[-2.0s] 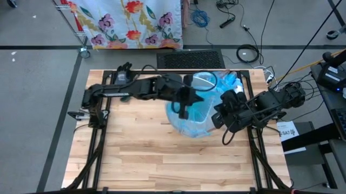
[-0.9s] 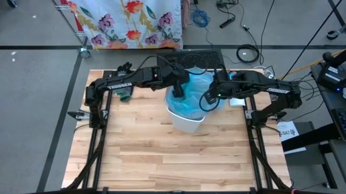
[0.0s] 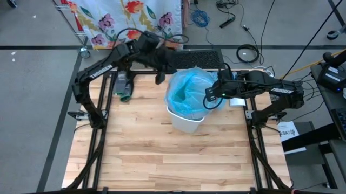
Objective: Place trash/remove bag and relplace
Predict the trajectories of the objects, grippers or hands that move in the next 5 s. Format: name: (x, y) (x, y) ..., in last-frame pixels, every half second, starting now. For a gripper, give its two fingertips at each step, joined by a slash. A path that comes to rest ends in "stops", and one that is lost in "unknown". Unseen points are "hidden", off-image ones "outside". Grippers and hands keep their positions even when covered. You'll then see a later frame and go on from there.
white plastic bin: (190, 105) (187, 104) (185, 103) stops
empty blue trash bag: (193, 94) (190, 94) (188, 95) (185, 96) stops
robot's left gripper: (176, 73)/(176, 73) (176, 75)/(176, 75) (177, 80)/(177, 80) (174, 89)/(174, 89) (171, 85)/(171, 85) (163, 79)/(163, 79) (158, 88)/(158, 88) (151, 94)/(151, 94) (155, 86)/(155, 86) (160, 88)/(160, 88) (158, 98)/(158, 98)
robot's right gripper: (214, 88)/(214, 88) (217, 87)/(217, 87) (213, 91)/(213, 91) (205, 101)/(205, 101) (207, 101)/(207, 101) (209, 103)/(209, 103) (201, 112)/(201, 112) (203, 119)/(203, 119) (198, 116)/(198, 116) (194, 121)/(194, 121) (193, 121)/(193, 121)

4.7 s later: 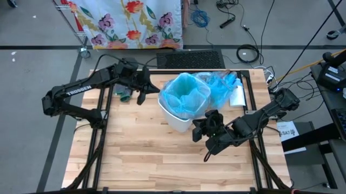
robot's left gripper: (159, 92)/(159, 92) (157, 101)/(157, 101) (151, 98)/(151, 98) (146, 96)/(146, 96) stops
robot's right gripper: (193, 121)/(193, 121) (193, 122)/(193, 122) (188, 128)/(188, 128) (182, 113)/(182, 113) (181, 113)/(181, 113) (184, 116)/(184, 115) (181, 120)/(183, 115) (180, 117)/(182, 112) (181, 113)/(181, 113) (170, 118)/(170, 118) (168, 127)/(168, 127)

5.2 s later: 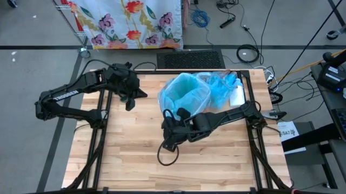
robot's left gripper: (146, 96)/(146, 96) (153, 94)/(153, 94) (162, 97)/(162, 97) (159, 100)/(159, 100) (157, 102)/(157, 102) (156, 104)/(156, 104) (156, 104)/(156, 104) (154, 105)/(154, 105) (154, 105)/(154, 105) (156, 103)/(156, 103) (149, 99)/(149, 99)
robot's right gripper: (167, 128)/(167, 128) (165, 129)/(165, 129) (183, 117)/(183, 117) (185, 122)/(185, 122) (185, 122)/(185, 122) (185, 121)/(185, 121) (188, 117)/(188, 117) (190, 111)/(190, 111) (213, 104)/(213, 104) (202, 111)/(202, 111) (204, 110)/(204, 110)

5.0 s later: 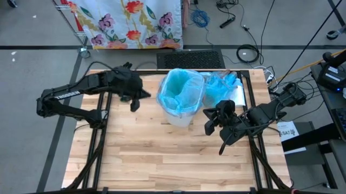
robot's left gripper: (149, 99)/(149, 99) (158, 99)/(158, 99) (159, 104)/(159, 104) (158, 105)/(158, 105) (156, 110)/(156, 110) (150, 103)/(150, 103) (157, 99)/(157, 99) (161, 105)/(161, 105) (158, 105)/(158, 105) (152, 99)/(152, 99) (146, 100)/(146, 100)
robot's right gripper: (204, 110)/(204, 110) (203, 109)/(203, 109) (198, 110)/(198, 110) (195, 111)/(195, 111) (192, 115)/(192, 115) (197, 117)/(197, 117) (195, 111)/(195, 111) (192, 115)/(192, 115) (194, 117)/(194, 117) (208, 105)/(208, 105) (191, 94)/(191, 94)

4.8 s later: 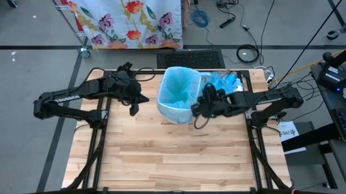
white plastic bin: (179, 95) (172, 93) (167, 92) stops
empty blue trash bag: (179, 95) (172, 92) (167, 91) stops
robot's left gripper: (149, 100)/(149, 100) (142, 99)/(142, 99) (136, 103)/(136, 103) (137, 117)/(137, 117) (135, 121)/(135, 121) (140, 117)/(140, 117) stops
robot's right gripper: (199, 99)/(199, 99) (187, 90)/(187, 90) (194, 110)/(194, 110) (189, 126)/(189, 126) (191, 126)/(191, 126) (191, 126)/(191, 126) (200, 121)/(200, 121) (206, 118)/(206, 118) (211, 119)/(211, 118) stops

